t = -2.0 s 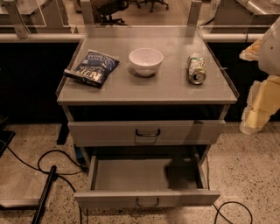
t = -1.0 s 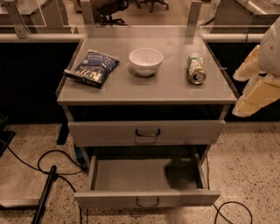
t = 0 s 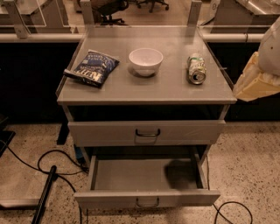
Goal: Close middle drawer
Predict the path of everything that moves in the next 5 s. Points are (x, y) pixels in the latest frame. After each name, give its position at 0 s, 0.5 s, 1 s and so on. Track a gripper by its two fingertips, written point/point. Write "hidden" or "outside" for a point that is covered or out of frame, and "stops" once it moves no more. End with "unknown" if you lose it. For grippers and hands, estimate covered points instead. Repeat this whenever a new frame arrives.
robot gripper: (237, 97)/(234, 92) (230, 128)/(228, 123) (220, 171)/(218, 167) (219, 181)/(218, 177) (213, 192)/(211, 188) (203, 203)/(201, 199) (193, 215)/(192, 211) (185, 212)/(184, 209) (171, 203)/(169, 199) (171, 205)/(170, 202) (170, 210)/(168, 207)

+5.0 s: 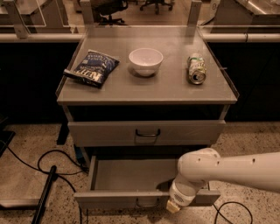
gray drawer with metal handle: (146, 182) (146, 180) (146, 179) (146, 178) (146, 178) (146, 170) (146, 166) stops
robot gripper: (170, 210)/(168, 207) (169, 208)/(168, 205) (169, 206)/(168, 203) (169, 204)/(168, 201) (169, 204)/(168, 201) (163, 217)/(172, 186) (161, 221)/(174, 182) (164, 214)/(171, 189) (169, 206)/(168, 203) (167, 198)/(166, 195) (166, 191)/(165, 188)

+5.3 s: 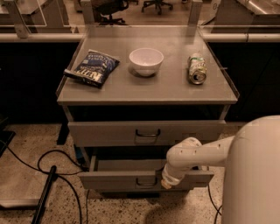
gray drawer with metal handle: (146, 166) (146, 166) (146, 166) (145, 158) (145, 155) stops
robot gripper: (165, 186)/(164, 183) (165, 186)/(164, 183) (165, 186)/(164, 183) (158, 198)/(168, 170) (157, 200)/(168, 167) (159, 196)/(167, 172) (164, 188)/(164, 183) (166, 181)/(165, 177) (168, 176)/(167, 173) stops

